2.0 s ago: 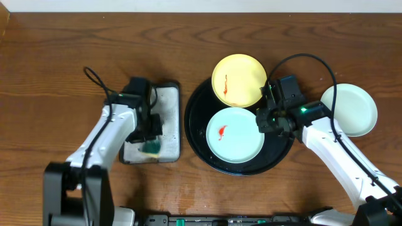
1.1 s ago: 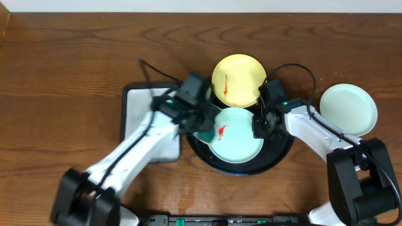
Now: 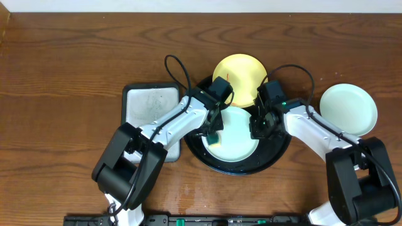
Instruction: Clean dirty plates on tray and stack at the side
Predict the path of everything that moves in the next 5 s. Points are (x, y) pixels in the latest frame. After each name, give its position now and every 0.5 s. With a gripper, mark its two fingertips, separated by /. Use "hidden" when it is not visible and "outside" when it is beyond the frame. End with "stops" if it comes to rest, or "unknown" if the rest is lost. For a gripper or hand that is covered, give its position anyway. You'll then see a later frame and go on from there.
green and yellow sponge: (214, 131) (231, 127) (232, 134) (207, 129) (180, 125) (153, 129) (146, 135) stops
mint green plate: (231, 134) (230, 134) (230, 134) (230, 134) (229, 134) (229, 133) (215, 128) (184, 117) (153, 105) (147, 102) (149, 101)
robot's left gripper: (204, 130)/(206, 129) (234, 126)/(235, 126) (238, 135)/(239, 135) (203, 129)/(204, 129) (183, 119)/(184, 119) (138, 132)/(150, 128) (125, 131)/(149, 122) (115, 156)/(141, 144) (115, 159)/(140, 147) stops
robot's right gripper: (257, 133)/(257, 133) (256, 134)/(256, 134) (256, 134)/(256, 134) (256, 134)/(256, 134) (256, 134)/(256, 134) (255, 133)/(255, 133) (250, 109)/(250, 109) (204, 82)/(204, 82) (175, 87)/(175, 87) stops

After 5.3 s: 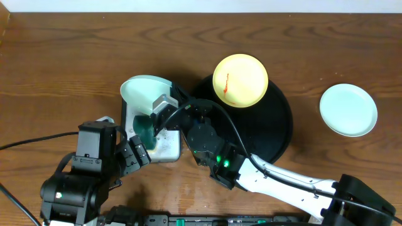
mint green plate: (150, 100) (150, 100) (150, 100) (149, 100) (149, 99) (151, 98) (150, 98) (150, 97) (157, 98) (211, 102) (321, 89)
robot's right gripper: (174, 85)/(174, 85) (174, 85)/(174, 85) (174, 85)/(174, 85) (174, 84)/(174, 84) (175, 85)/(175, 85) (175, 84)/(175, 84) (175, 86)/(175, 86) (173, 88)/(173, 88) (178, 89)/(178, 89) (235, 93)/(235, 93) (365, 108)/(365, 108)

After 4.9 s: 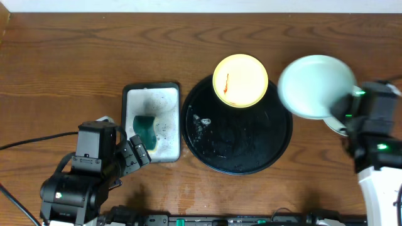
mint green plate: (317, 87) (338, 101) (348, 108) stops
yellow plate: (241, 80) (241, 80) (241, 80) (241, 80) (241, 80) (242, 95) (246, 119) (239, 124) stops
robot's left gripper: (112, 160)/(143, 146) (112, 160)/(143, 146) (112, 160)/(143, 146) (112, 160)/(143, 146) (112, 160)/(143, 146) (112, 160)/(143, 146) (112, 160)/(143, 146) (112, 160)/(143, 146) (112, 158)/(143, 144) (119, 150)/(145, 140) (135, 137)/(153, 132)
robot's right gripper: (349, 103)/(349, 103) (373, 118)/(373, 118) (352, 92)/(361, 100) (263, 79)/(278, 77) (266, 83)/(270, 83) (269, 88)/(269, 88) (274, 117)/(274, 117) (261, 127)/(271, 127) (263, 124)/(269, 123) (264, 125)/(264, 125) (264, 125)/(264, 125)

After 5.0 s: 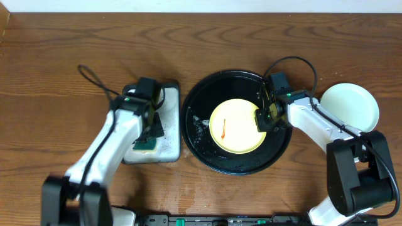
green and yellow sponge: (145, 133) (145, 135) (149, 140) (151, 137) (153, 133) (169, 119) (221, 123) (225, 127) (221, 122) (232, 124) (225, 126)
robot's left gripper: (135, 137)/(153, 132) (146, 135)/(148, 135) (143, 131)/(157, 128) (139, 143)/(155, 139) (148, 142)/(150, 141) (165, 118)/(167, 118) (224, 122)/(225, 122) (230, 133)/(231, 132) (208, 124)/(209, 124) (232, 124)/(233, 123) (222, 134)/(224, 133)

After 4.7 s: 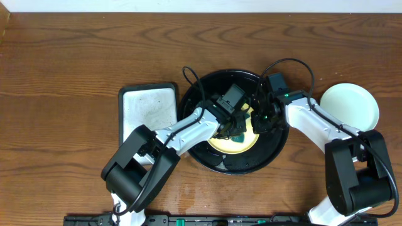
green and yellow sponge: (240, 127) (215, 124) (197, 119) (157, 114) (149, 128) (143, 140) stops
yellow plate: (231, 126) (230, 128) (229, 129) (229, 129) (229, 129) (227, 124) (213, 106) (175, 106) (151, 103) (150, 101) (154, 103)
robot's left gripper: (236, 130)/(238, 130) (205, 129)/(206, 129) (187, 119)/(189, 118) (148, 113)/(150, 112) (138, 137)/(151, 131) (129, 132)/(153, 121) (123, 134)/(150, 122) stops
robot's right gripper: (258, 128)/(258, 128) (257, 128)/(257, 128) (257, 129)/(257, 129) (256, 129)/(256, 129) (256, 129)/(256, 129) (256, 126)/(256, 126) (241, 94)/(241, 94) (183, 91)/(183, 91) (173, 88)/(173, 88) (176, 82)/(176, 82) (174, 85)/(174, 85)

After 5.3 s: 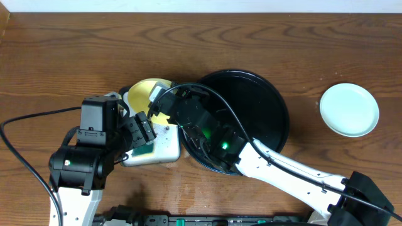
yellow plate: (155, 102) (155, 102) (156, 100) (155, 97) (156, 95) (159, 95) (180, 95) (238, 97) (300, 91) (320, 98) (341, 105)
robot's right gripper: (175, 84)/(175, 84) (175, 84)/(175, 84) (175, 83)/(175, 83) (174, 79)/(174, 79) (176, 80)/(176, 80) (176, 80)/(176, 80) (201, 84)/(201, 84) (255, 94)/(255, 94) (352, 108)/(352, 108) (380, 129)/(381, 131) (347, 89)/(358, 98)

